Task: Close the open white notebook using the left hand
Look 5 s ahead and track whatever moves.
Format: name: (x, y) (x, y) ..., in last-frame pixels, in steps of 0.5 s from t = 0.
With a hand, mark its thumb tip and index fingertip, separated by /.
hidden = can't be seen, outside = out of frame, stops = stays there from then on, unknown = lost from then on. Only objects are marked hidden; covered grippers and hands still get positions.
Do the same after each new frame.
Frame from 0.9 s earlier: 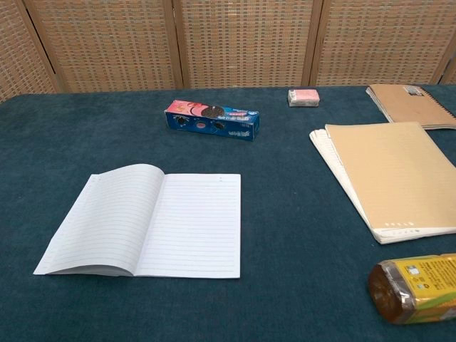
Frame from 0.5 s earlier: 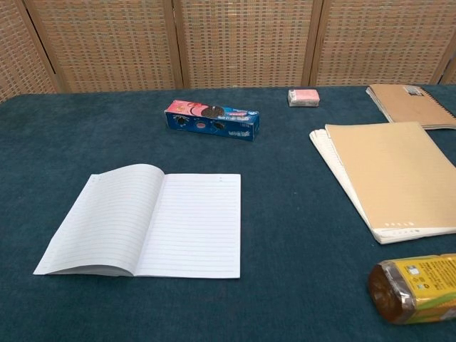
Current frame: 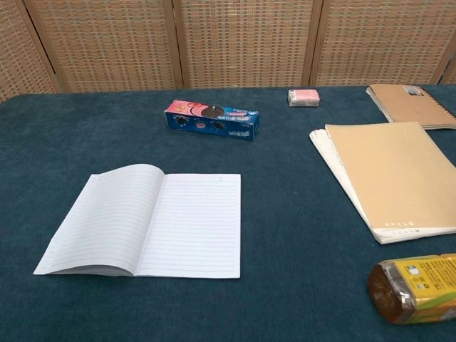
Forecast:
white notebook with yellow spine: (147, 223) (147, 223) (147, 223) (147, 223) (147, 223) (147, 223) (148, 222) (152, 206) (157, 201) (168, 202) (186, 213)
left robot hand: outside (0, 248)/(17, 143) (13, 265)/(60, 163) (44, 273)/(90, 182) (63, 274)/(107, 189) (70, 280)/(115, 197) (74, 277)/(118, 197) (78, 229)/(120, 174) (86, 203)/(128, 135) (110, 182)/(151, 111) (140, 179)/(182, 106)

